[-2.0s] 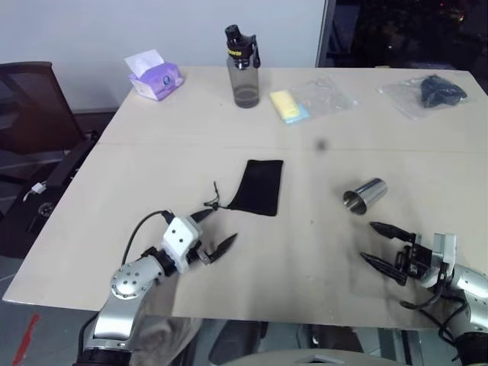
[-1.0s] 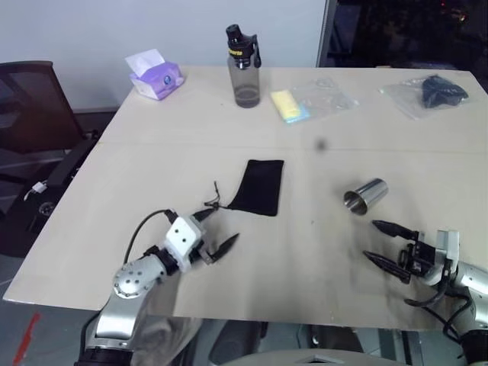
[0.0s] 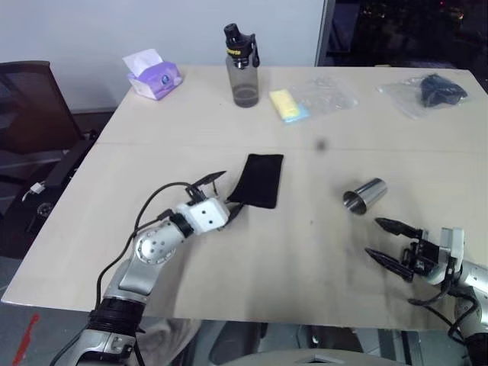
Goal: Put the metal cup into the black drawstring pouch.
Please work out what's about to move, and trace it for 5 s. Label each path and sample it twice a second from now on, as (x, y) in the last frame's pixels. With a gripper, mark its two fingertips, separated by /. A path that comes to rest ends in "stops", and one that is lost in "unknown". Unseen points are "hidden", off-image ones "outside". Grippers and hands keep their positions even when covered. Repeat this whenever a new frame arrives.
black drawstring pouch: (259, 181) (262, 178) (265, 166) (271, 162) (266, 158) (265, 153) (268, 146) (272, 142) (280, 139) (288, 147) (290, 152)
metal cup: (365, 196) (365, 196) (365, 196) (365, 196) (365, 196) (366, 192) (367, 185) (362, 171) (330, 137) (295, 140) (295, 151)
left gripper: (226, 171)/(246, 201) (233, 168)/(249, 195) (243, 172)/(250, 179) (252, 172)/(255, 175) (245, 166)/(248, 169) (247, 163)/(250, 166) (255, 159)/(258, 162) (262, 155)/(265, 158) (270, 149)/(273, 153) (278, 155)/(280, 159) (277, 157)/(279, 161)
right gripper: (364, 249)/(374, 219) (364, 250)/(375, 220) (363, 248)/(375, 218) (362, 249)/(373, 218) (363, 244)/(377, 216) (367, 225)/(381, 207) (371, 203)/(384, 195) (371, 178)/(377, 178) (344, 141)/(349, 139) (311, 140)/(316, 137) (307, 147)/(312, 144)

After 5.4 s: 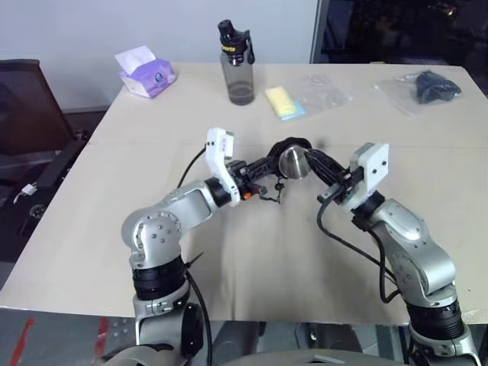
black drawstring pouch: (291, 156) (294, 162) (287, 160) (284, 156) (285, 155) (298, 152) (343, 137) (292, 145) (304, 145) (301, 141) (298, 144)
left gripper: (276, 158)/(278, 162) (282, 159)/(284, 163) (276, 146)/(280, 153) (273, 140)/(279, 149) (271, 141)/(280, 147) (260, 140)/(280, 141) (271, 71)/(299, 83) (297, 68)/(324, 84) (314, 82)/(324, 90) (306, 95)/(315, 102) (305, 79)/(317, 86)
right gripper: (304, 153)/(309, 149) (303, 160)/(308, 156) (321, 172)/(335, 163) (292, 192)/(307, 181) (289, 162)/(294, 158) (347, 89)/(352, 84) (340, 31)/(345, 26) (317, 43)/(322, 38) (311, 43)/(315, 39) (308, 27)/(313, 22) (312, 13)/(317, 7)

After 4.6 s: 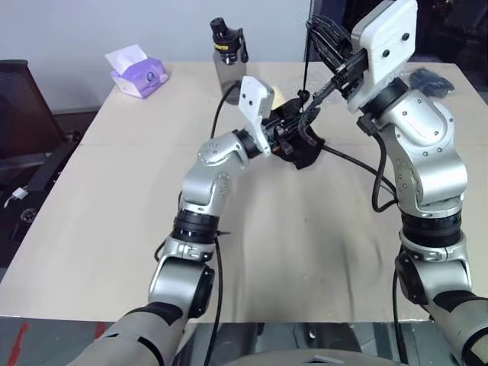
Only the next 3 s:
black drawstring pouch: (299, 140) (298, 145) (291, 157) (302, 146) (311, 140) (328, 131) (335, 127)
left gripper: (303, 98)/(313, 104) (306, 74)/(319, 82) (312, 77)/(322, 87) (311, 100)/(318, 106) (285, 133)/(295, 141) (246, 176)/(260, 189) (227, 194)/(243, 209)
right gripper: (307, 23)/(313, 18) (313, 10)/(319, 5) (308, 21)/(313, 15) outside outside (353, 137)/(362, 89) (336, 154)/(363, 134)

